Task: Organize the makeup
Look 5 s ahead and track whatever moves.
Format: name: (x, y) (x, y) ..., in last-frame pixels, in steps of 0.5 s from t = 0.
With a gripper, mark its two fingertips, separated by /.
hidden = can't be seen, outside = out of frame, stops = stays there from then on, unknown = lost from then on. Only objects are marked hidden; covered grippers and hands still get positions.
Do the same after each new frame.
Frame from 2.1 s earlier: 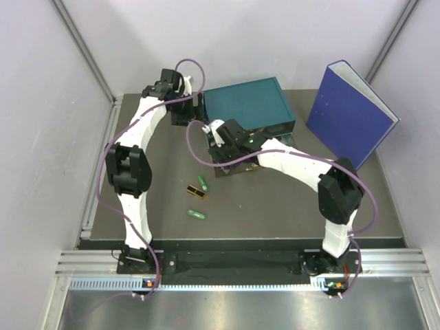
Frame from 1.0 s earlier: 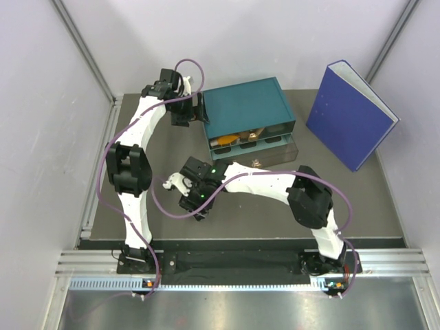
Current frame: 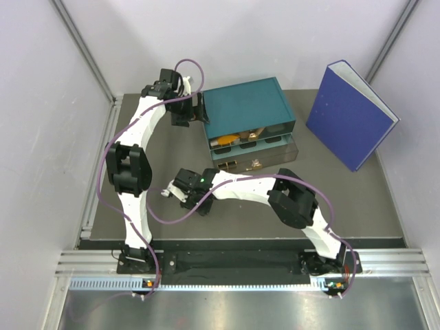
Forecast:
green tube: hidden (194, 209) (188, 222) (182, 237) (180, 246) stops
robot's right gripper: (203, 215)/(204, 212) (201, 208)/(204, 200) (193, 217)/(199, 200) (196, 219)/(202, 202) (194, 195)/(203, 179) (193, 186)/(202, 173) (193, 192)/(202, 178) (195, 199)/(203, 185) (197, 209)/(204, 194) (198, 202)/(199, 201) (206, 194)/(207, 193)

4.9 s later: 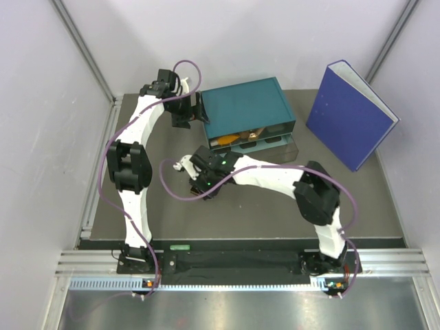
green tube: hidden (212, 179) (212, 179) (212, 179) hidden (212, 179) (211, 180) (210, 185) (211, 180) (221, 160) (224, 161)
black and gold lipstick: (199, 192) hidden hidden hidden hidden hidden (236, 153) (236, 153) hidden hidden hidden
robot's right gripper: (206, 197)/(207, 195) (226, 168)/(227, 166) (236, 160)/(237, 159) (225, 166)/(237, 153) (204, 191)/(212, 179) (200, 189)/(212, 177) (196, 188)/(210, 176) (205, 185)/(206, 184) (210, 189)/(210, 189) (216, 156)/(217, 155) (221, 158)/(222, 158)

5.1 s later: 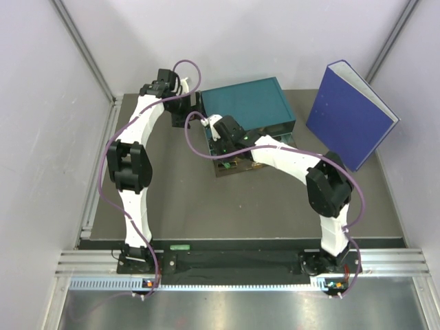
robot's left gripper: (189, 127)/(207, 122) (189, 127)/(207, 122) (183, 125)/(202, 121) (177, 122)/(197, 118) (174, 126)/(194, 121) (162, 147)/(179, 136) (147, 154)/(162, 139) stops
robot's right gripper: (221, 158)/(222, 157) (218, 160)/(230, 153) (220, 158)/(234, 149) (207, 181)/(218, 167) (197, 229)/(200, 212) (188, 251)/(190, 237) (188, 250)/(189, 243) (181, 250)/(182, 243) stops

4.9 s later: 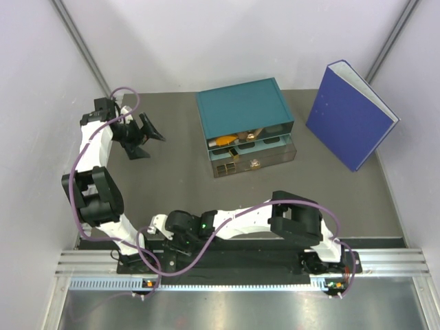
robot's right gripper: (181, 249)/(182, 243) (181, 248)/(183, 241) (183, 237)/(183, 237) (193, 231)/(194, 228) (193, 234)/(194, 231) (189, 245)/(190, 241) (185, 248)/(186, 242) (185, 250)/(187, 242) (186, 251)/(187, 242) (198, 249)/(198, 249) (201, 250)/(201, 242)

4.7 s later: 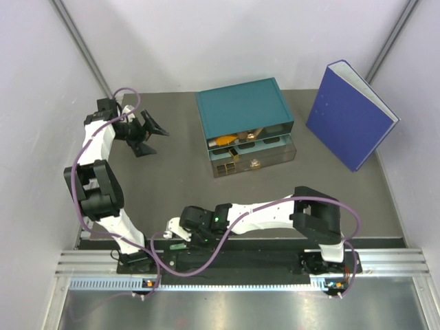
green tube: (179, 246) (179, 246) hidden hidden hidden hidden hidden hidden hidden hidden (224, 245)
robot's left gripper: (156, 151)/(168, 134) (157, 150)/(168, 134) (156, 150)/(168, 134) (156, 150)/(168, 134) (156, 150)/(167, 134) (156, 151)/(167, 135) (156, 151)/(168, 135) (159, 146)/(168, 128) (160, 142)/(168, 123) stops
robot's right gripper: (203, 249)/(203, 249) (195, 250)/(196, 239) (183, 248)/(184, 241) (181, 251)/(182, 242) (179, 251)/(180, 243) (176, 248)/(177, 239) (174, 246)/(176, 239) (178, 246)/(179, 240) (186, 245)/(187, 242) (205, 245)/(206, 242) (221, 241)/(221, 238)

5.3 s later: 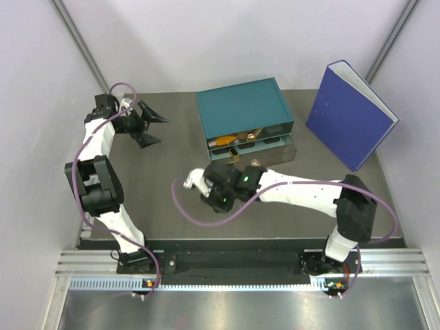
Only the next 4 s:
clear drawer with gold knob: (253, 157) (253, 157) (253, 157) (252, 156) (252, 156) (252, 156) (249, 147) (246, 142) (244, 138)
robot's left gripper: (160, 139)/(168, 121) (160, 137)/(167, 119) (160, 133)/(167, 115) (174, 116)/(184, 101) (212, 112)/(214, 110) (214, 118)/(214, 118) (215, 119)/(215, 119) (215, 120)/(215, 120) (201, 111)/(218, 104)
robot's right gripper: (217, 209)/(218, 206) (234, 162)/(236, 160) (228, 153)/(230, 151) (226, 155)/(237, 146) (249, 163)/(249, 163) (253, 176)/(253, 176) (250, 160)/(250, 160) (239, 142)/(239, 142) (259, 131)/(260, 131)

